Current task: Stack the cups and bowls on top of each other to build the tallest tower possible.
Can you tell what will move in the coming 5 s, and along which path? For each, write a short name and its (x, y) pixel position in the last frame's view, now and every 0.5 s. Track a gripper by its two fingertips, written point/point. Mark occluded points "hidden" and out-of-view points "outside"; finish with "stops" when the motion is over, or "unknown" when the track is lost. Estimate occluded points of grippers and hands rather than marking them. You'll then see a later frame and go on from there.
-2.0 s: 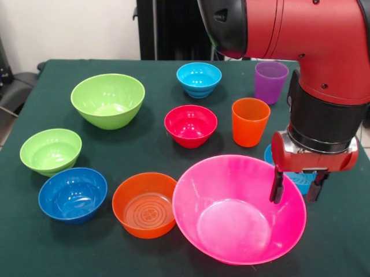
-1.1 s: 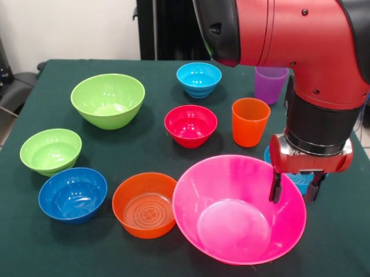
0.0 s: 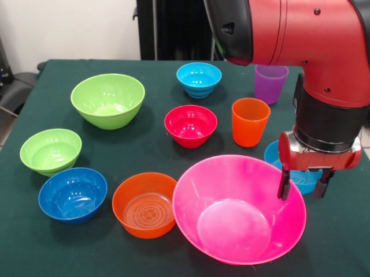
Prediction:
large pink bowl: (239, 209) (239, 209) (245, 210) (250, 207) (242, 207) (256, 204) (283, 151) (293, 91) (247, 36) (192, 13) (158, 16)
gripper: (316, 198)/(290, 198) (317, 199)/(292, 199) (310, 202)/(286, 202) (301, 207)/(293, 207) (299, 209)/(296, 209) (316, 194)/(316, 194) (354, 138)/(354, 138) outside (322, 1)/(322, 1) outside outside

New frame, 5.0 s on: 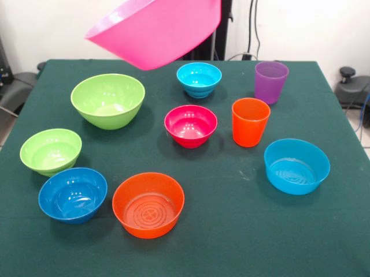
large pink bowl: (158, 16) (138, 31) (127, 33) (121, 25) (110, 31) (101, 44) (101, 57) (101, 73) (108, 80) (108, 80) (106, 79)
gripper: outside (183, 14)/(183, 14) (172, 14)/(172, 14) (162, 4)/(162, 4) (145, 17)/(145, 17) (138, 33)/(138, 33) (138, 47)/(138, 47) (138, 62)/(138, 62) (141, 73)/(141, 73) (143, 69)/(143, 69) (140, 66)/(140, 66)

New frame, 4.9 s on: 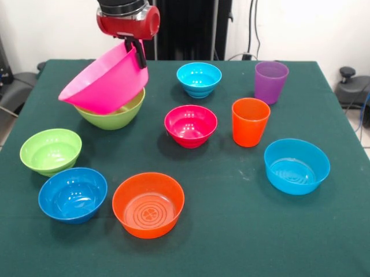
gripper: (140, 66)/(140, 66) (144, 66)/(134, 64) (148, 67)/(130, 65) (150, 66)/(132, 64) (167, 66)/(146, 64) (184, 69)/(160, 68) (199, 85)/(174, 85) (237, 100)/(210, 100) (267, 105)/(240, 106) (288, 112)/(259, 113) (303, 123)/(275, 125)

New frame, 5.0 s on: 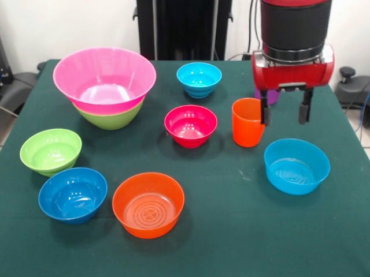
gripper: (302, 123)/(275, 124) (323, 133)/(295, 132) (330, 142)/(303, 140) (325, 158)/(298, 155) (326, 164)/(300, 162) (344, 157)/(317, 154) (353, 155)/(326, 152) (339, 165)/(313, 161) (330, 173)/(306, 169) (328, 177)/(305, 173) (330, 178)/(306, 174)

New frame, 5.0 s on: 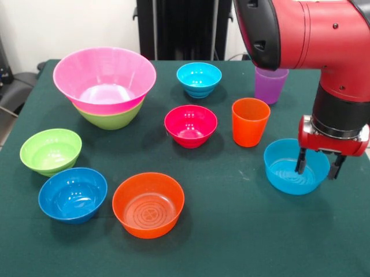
translucent blue flat-bottomed bowl: (297, 167) (297, 167) (298, 167) (299, 170) (298, 171) (302, 137) (276, 76) (200, 29) (139, 4) (112, 0) (104, 7)
gripper: (330, 178)/(306, 174) (338, 178)/(314, 174) (336, 190)/(313, 186) (328, 189)/(326, 189) (330, 185)/(330, 185) (342, 144)/(342, 144) (320, 85)/(320, 85) (237, 26)/(237, 26) outside outside (138, 7)/(138, 7)

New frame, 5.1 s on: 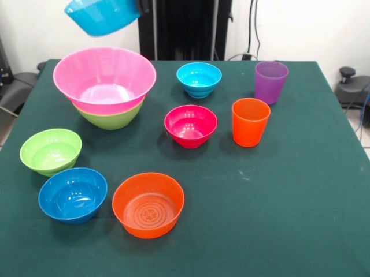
translucent blue flat-bottomed bowl: (103, 9) (103, 22) (104, 32) (106, 60) (127, 79) (143, 127) (144, 154) stops
gripper: (136, 14)/(136, 14) (135, 28)/(135, 28) (134, 40)/(134, 40) (134, 66)/(134, 66) (156, 80)/(138, 78) (165, 82)/(146, 81) (168, 82)/(148, 81) (186, 87)/(165, 87) (240, 101)/(213, 102) (262, 124)/(231, 125) (237, 171)/(206, 170)

